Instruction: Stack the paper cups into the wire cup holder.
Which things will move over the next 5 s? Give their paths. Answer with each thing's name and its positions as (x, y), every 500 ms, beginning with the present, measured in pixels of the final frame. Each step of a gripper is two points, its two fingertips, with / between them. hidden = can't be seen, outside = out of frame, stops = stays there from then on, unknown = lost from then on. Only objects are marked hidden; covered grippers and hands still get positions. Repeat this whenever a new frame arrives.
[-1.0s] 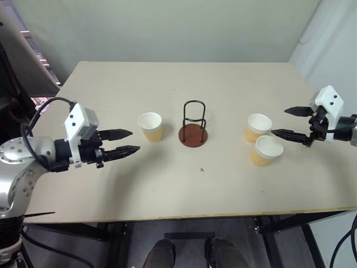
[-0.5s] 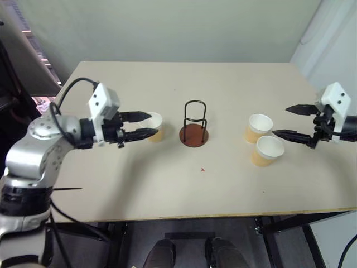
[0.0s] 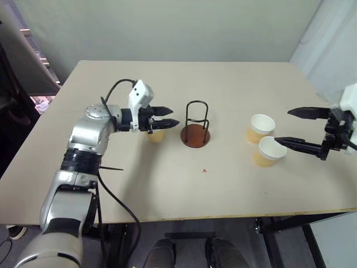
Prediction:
wire cup holder with wooden base: (196, 127) (200, 127) (204, 127) (209, 135) (213, 161) (213, 163) (212, 163) stops
yellow and white paper cup: (269, 151) (274, 153) (278, 154) (278, 154) (278, 155) (278, 155) (273, 153) (249, 143) (225, 133) (214, 156) (211, 160)
yellow and white paper cup: (260, 128) (265, 130) (269, 131) (270, 131) (269, 131) (268, 131) (267, 131) stops
yellow and white paper cup: (155, 128) (158, 128) (162, 128) (162, 128) (161, 128) (160, 128) (159, 129) (158, 129) stops
left gripper: (180, 122)/(173, 111) (190, 124)/(186, 116) (203, 125)/(201, 120) (206, 133)/(205, 131) (214, 165)/(212, 158) (206, 180)/(204, 158) (179, 172)/(176, 147) (178, 162)/(173, 139) (177, 152)/(170, 130) (176, 154)/(169, 131) (177, 151)/(169, 128)
right gripper: (274, 138)/(287, 112) (265, 144)/(278, 115) (257, 145)/(271, 115) (259, 142)/(274, 112) (254, 149)/(267, 120) (265, 159)/(277, 134) (267, 168)/(276, 145) (246, 156)/(254, 141) (225, 144)/(233, 136) (230, 158)/(232, 128) (252, 144)/(258, 120)

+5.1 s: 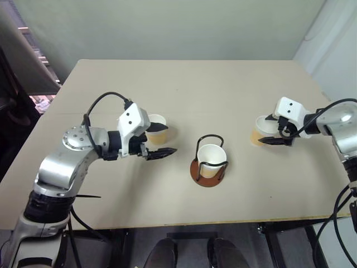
yellow and white paper cup: (264, 131) (265, 131) (241, 124) (218, 140) (212, 153) (211, 156) stops
yellow and white paper cup: (156, 129) (156, 129) (155, 129) (155, 129) (155, 129) (163, 128) (185, 122) (208, 116) (208, 134) (211, 147) (212, 153)
left gripper: (177, 150)/(169, 127) (176, 150)/(167, 127) (177, 150)/(169, 128) (168, 146)/(161, 124) (152, 139)/(145, 117) (166, 142)/(161, 123) (187, 137)/(181, 119) (208, 132)/(201, 116) (198, 140)/(198, 121) (188, 142)/(195, 116) (166, 152)/(172, 126)
right gripper: (258, 140)/(264, 119) (257, 136)/(262, 128) (238, 133)/(245, 126) (227, 138)/(234, 123) (237, 130)/(245, 103) (241, 131)/(249, 100) (245, 138)/(253, 103) (249, 145)/(257, 106) (252, 150)/(261, 112) (254, 156)/(262, 120) (259, 164)/(266, 132)

